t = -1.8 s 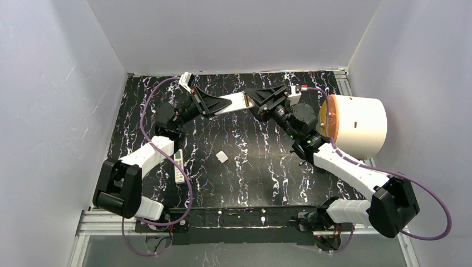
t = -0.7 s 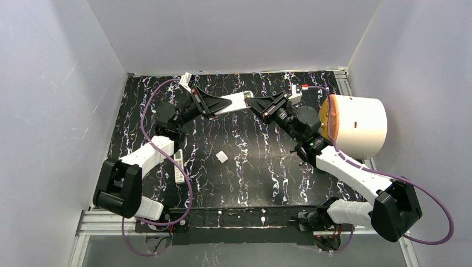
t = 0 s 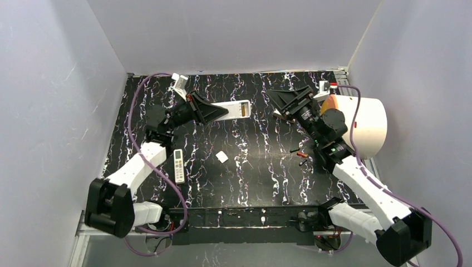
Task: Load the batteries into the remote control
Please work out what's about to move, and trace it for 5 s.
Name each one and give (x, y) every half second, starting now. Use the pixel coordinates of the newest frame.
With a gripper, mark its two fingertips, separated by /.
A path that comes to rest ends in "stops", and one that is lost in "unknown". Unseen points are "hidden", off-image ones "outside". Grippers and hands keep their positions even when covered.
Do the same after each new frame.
white remote control: (230, 111) (225, 122) (221, 132) stops
orange and black battery: (243, 110) (240, 122) (234, 131) (233, 133) stops
robot's left gripper: (228, 108)/(228, 109) (224, 119)/(224, 121) (219, 129)/(219, 130) stops
robot's right gripper: (267, 91)/(270, 97) (262, 108)/(272, 114) (248, 140)/(261, 142) (280, 140)/(292, 143) (293, 143)/(301, 145) (293, 144)/(300, 147) (294, 145)/(302, 147) (302, 156)/(310, 159) (301, 159)/(307, 161) (301, 160)/(303, 161) (295, 165)/(296, 165)

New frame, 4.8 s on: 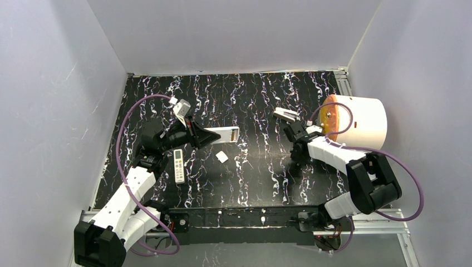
white remote control: (219, 135) (224, 137) (231, 143) (235, 144) (235, 143) (235, 143) (235, 142) (238, 131) (238, 122) (238, 116) (237, 115)
orange and black battery: (233, 135) (237, 138) (243, 145) (247, 146) (247, 145) (247, 145) (248, 145) (251, 131) (251, 119) (250, 111) (251, 111)
orange and black battery: hidden hidden hidden hidden hidden (250, 147) (250, 146) (253, 132) (253, 119) (252, 111) (253, 111)
robot's left gripper: (219, 133)/(220, 134) (223, 135)/(224, 135) (233, 146)/(234, 144) (235, 144)/(236, 142) (235, 143)/(236, 141) (235, 142)/(236, 141) (236, 142)/(237, 141) (238, 132)/(239, 130) (238, 117)/(237, 114) stops
robot's right gripper: (299, 162)/(300, 162) (284, 159)/(284, 159) (262, 149)/(263, 149) (253, 151)/(254, 151) (250, 149)/(251, 149) (249, 148)/(251, 149) (245, 145)/(255, 147) (248, 122)/(260, 129) (257, 113)/(265, 121) (255, 108)/(257, 116) (252, 111)/(254, 117)

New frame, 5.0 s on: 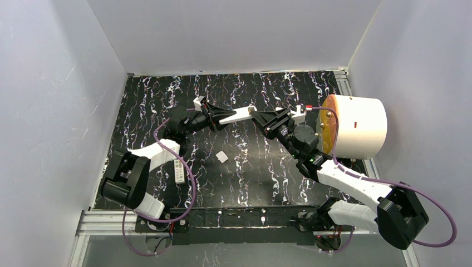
white remote control: (237, 115) (237, 117) (237, 118) (237, 119) (236, 120) (232, 120) (231, 120) (228, 120) (215, 123) (192, 134) (187, 141)
orange and black battery: (251, 111) (251, 114) (250, 116) (250, 117) (248, 119) (245, 121) (244, 121) (242, 120) (228, 123) (204, 135) (199, 142)
orange and black battery: (253, 111) hidden hidden hidden (251, 119) (248, 121) (247, 121) (244, 120) (231, 123) (206, 135) (201, 142)
robot's left gripper: (237, 115)/(237, 112) (238, 117)/(237, 114) (238, 117)/(237, 114) (236, 117)/(236, 114) (234, 118)/(234, 116) (231, 120)/(231, 118) (231, 119)/(231, 118) (231, 119)/(230, 117) (216, 119)/(217, 118) (192, 134)/(194, 132) (188, 141)/(190, 140)
robot's right gripper: (252, 112)/(254, 117) (251, 110)/(253, 119) (251, 112)/(252, 118) (249, 113)/(249, 116) (254, 110)/(256, 119) (249, 114)/(252, 119) (247, 122)/(249, 123) (246, 117)/(250, 120) (244, 115)/(252, 118) (229, 142)/(234, 142) (213, 147)/(217, 147)

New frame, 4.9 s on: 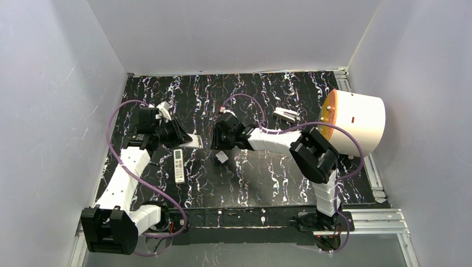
white remote control: (187, 140) (187, 143) (189, 143) (189, 143) (187, 144) (187, 145) (187, 145) (189, 146) (205, 153) (215, 160) (215, 161)
small white battery cover: (222, 156) (222, 156) (224, 165) (223, 169) (222, 169) (221, 169) hidden hidden hidden hidden hidden
orange and black battery: (198, 142) (200, 144) (201, 145) (201, 145) (199, 146) (198, 146) (199, 146) (201, 148) (217, 157) (225, 166) (226, 168)
orange and black battery: (201, 142) (202, 144) (204, 145) (204, 145) (201, 147) (201, 147) (201, 147) (203, 148) (219, 159) hidden hidden
robot's left gripper: (188, 140)/(190, 138) (189, 142)/(191, 141) (191, 142)/(193, 141) (191, 142)/(193, 141) (188, 144)/(191, 143) (188, 144)/(190, 143) (188, 144)/(190, 143) (192, 146)/(194, 145) (206, 152)/(208, 151) (216, 158)/(217, 157) (217, 158)/(218, 158)
robot's right gripper: (212, 147)/(217, 147) (214, 149)/(218, 149) (223, 158)/(227, 158) (220, 165)/(231, 161) (219, 174)/(230, 162) (219, 173)/(227, 163) (221, 173)/(227, 164) (223, 169)/(229, 161) (227, 166)/(234, 158) (229, 171)/(235, 161) (231, 172)/(236, 162)

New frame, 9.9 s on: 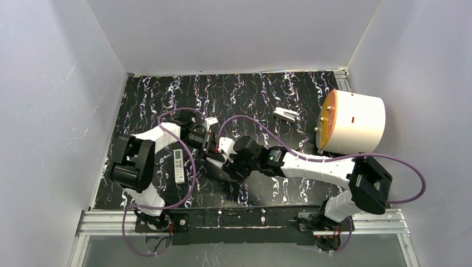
white remote control: (219, 163) (221, 162) (226, 152) (230, 143) (231, 137) (232, 135) (233, 133) (234, 131) (230, 127) (231, 122) (233, 116)
small white battery cover: hidden hidden hidden (241, 149) (243, 144) (244, 142) (246, 140) (247, 137) (244, 132) (245, 126) (247, 120)
robot's left gripper: (224, 162)/(225, 161) (226, 161)/(227, 160) (227, 159)/(228, 158) (230, 141)/(231, 139) (231, 136)/(231, 134) (231, 134)/(232, 133) (233, 130)/(233, 128) (233, 129)/(234, 128) (231, 126)/(231, 125) (230, 122)/(231, 121) (233, 113)/(233, 112)
robot's right gripper: (231, 176)/(237, 164) (231, 175)/(240, 160) (226, 152)/(239, 141) (238, 137)/(251, 138) (240, 135)/(246, 137) (240, 136)/(244, 137) (242, 136)/(244, 137) (244, 135)/(245, 136) (240, 131)/(240, 132) (235, 122)/(235, 123) (239, 113)/(237, 115)

